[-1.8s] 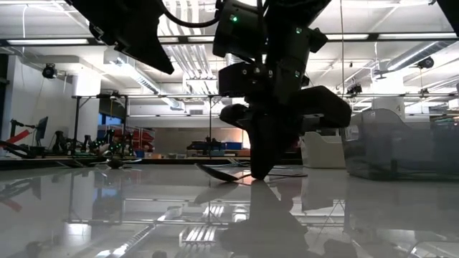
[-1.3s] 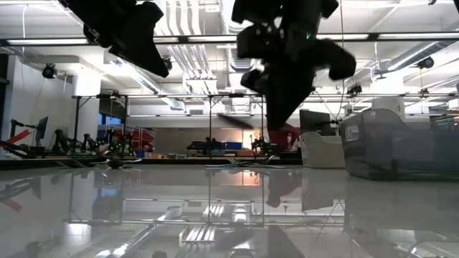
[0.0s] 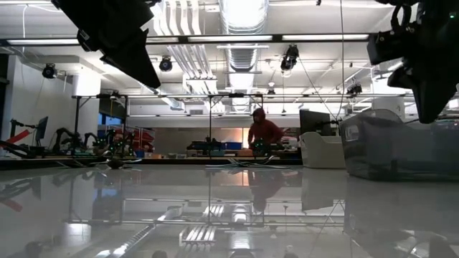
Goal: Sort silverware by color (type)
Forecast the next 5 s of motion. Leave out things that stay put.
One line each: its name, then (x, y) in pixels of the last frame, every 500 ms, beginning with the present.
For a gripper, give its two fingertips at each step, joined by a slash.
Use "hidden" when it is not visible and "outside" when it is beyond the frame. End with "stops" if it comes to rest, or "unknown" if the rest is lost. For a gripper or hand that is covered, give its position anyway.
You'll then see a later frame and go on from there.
metal spoon: (420, 120) (428, 123) (430, 131) (424, 159) (422, 170) stops
robot's left gripper: (153, 85)/(157, 86) (152, 86)/(155, 86) (155, 87)/(158, 88) (153, 87)/(157, 90) (151, 77)/(155, 79) (151, 72)/(155, 75) (151, 76)/(156, 78) (151, 75)/(155, 77) (144, 74)/(147, 77) (138, 67)/(141, 70) (129, 56)/(132, 59)
robot's right gripper: (431, 120)/(431, 120) (444, 121)/(444, 121) (447, 124)/(446, 124) (444, 123)/(434, 126) (405, 122)/(399, 123) (300, 98)/(303, 100) (272, 128)/(273, 129) (246, 132)/(246, 131) (251, 140)/(249, 138) (239, 141)/(239, 139) (231, 159)/(232, 157)

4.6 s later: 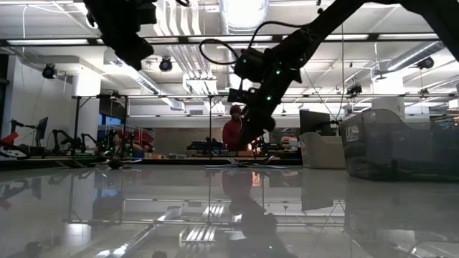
teal-handled utensil: (232, 166) (232, 166) (231, 166) (231, 166) (234, 166) (237, 151) (268, 113) (356, 67) (427, 55) (455, 44) hidden
robot's left gripper: (136, 65)/(140, 68) (127, 54)/(130, 57) (120, 52)/(123, 55) (118, 54)/(122, 57) (118, 54)/(122, 57) (118, 54)/(122, 57) (117, 54)/(121, 57) (115, 55)/(118, 58) (117, 33)/(122, 37) (118, 34)/(123, 38) (118, 39)/(123, 42)
robot's right gripper: (238, 145)/(238, 142) (229, 162)/(230, 159) (223, 154)/(224, 152) (230, 164)/(231, 162) (236, 165)/(236, 165) (236, 147)/(236, 147) (261, 112)/(261, 112) (343, 68)/(343, 69) outside outside outside

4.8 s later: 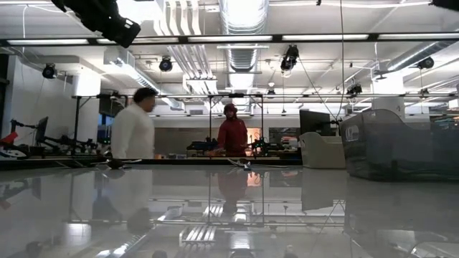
metal spoon: (258, 165) (258, 165) (258, 165) (258, 165) (258, 165) (258, 165) (258, 165) (258, 165) (258, 165) (260, 155) (262, 143)
robot's left gripper: (118, 35)/(123, 38) (118, 42)/(122, 45) (117, 44)/(122, 47) (117, 46)/(122, 49) (116, 52)/(121, 55) stops
robot's right gripper: outside outside outside outside (314, 58)/(313, 64) (272, 117)/(275, 118) (261, 148)/(264, 147) (254, 160)/(258, 158) (260, 162)/(263, 161) (261, 163)/(262, 162) (262, 151)/(262, 151)

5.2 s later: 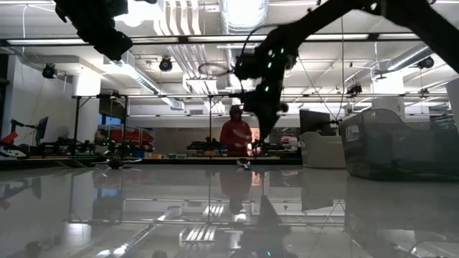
metal spoon: (263, 138) (334, 100) (406, 73) (425, 117) (419, 171) stops
blue-handled spoon: (245, 165) (245, 165) (245, 165) (245, 165) (245, 165) (245, 165) (245, 165) (245, 165) (245, 165) (250, 154) (264, 127)
robot's right gripper: (265, 135)/(265, 134) (319, 83)/(319, 83) (414, 73)/(414, 73) (446, 103)/(445, 104) (387, 81)/(386, 85) (282, 94)/(284, 94) (247, 136)/(250, 138) (236, 149)/(244, 151) (239, 158)/(248, 159) (246, 168)/(253, 168) (250, 170)/(250, 170)

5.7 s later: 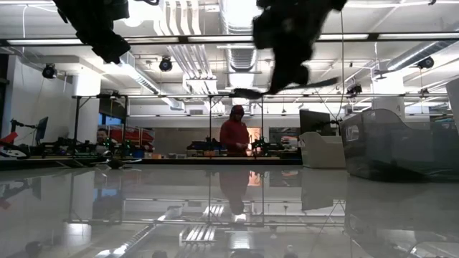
robot's left gripper: (115, 58)/(118, 61) (115, 58)/(118, 61) (115, 57)/(119, 61) (115, 57)/(119, 61) (115, 57)/(119, 61) (115, 62)/(119, 65) (70, 94)/(68, 93) outside outside outside outside
robot's right gripper: (269, 94)/(269, 95) outside outside outside outside outside outside/(458, 28) (401, 39)/(389, 51) (387, 47)/(377, 58) (388, 48)/(377, 58) (391, 52)/(380, 62)

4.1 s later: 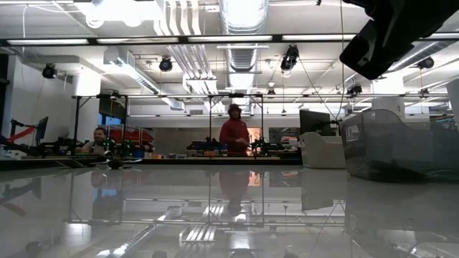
robot's left gripper: outside outside outside outside outside outside outside outside (125, 128)/(125, 128) (29, 132)/(26, 131) outside
robot's right gripper: (387, 47)/(377, 58) (388, 48)/(377, 58) (391, 52)/(380, 62) (391, 53)/(380, 62) (391, 53)/(380, 62) (391, 53)/(380, 62) (391, 53)/(380, 62) (391, 53)/(380, 62) (387, 55)/(376, 64) (373, 61)/(364, 69) (372, 61)/(364, 69)

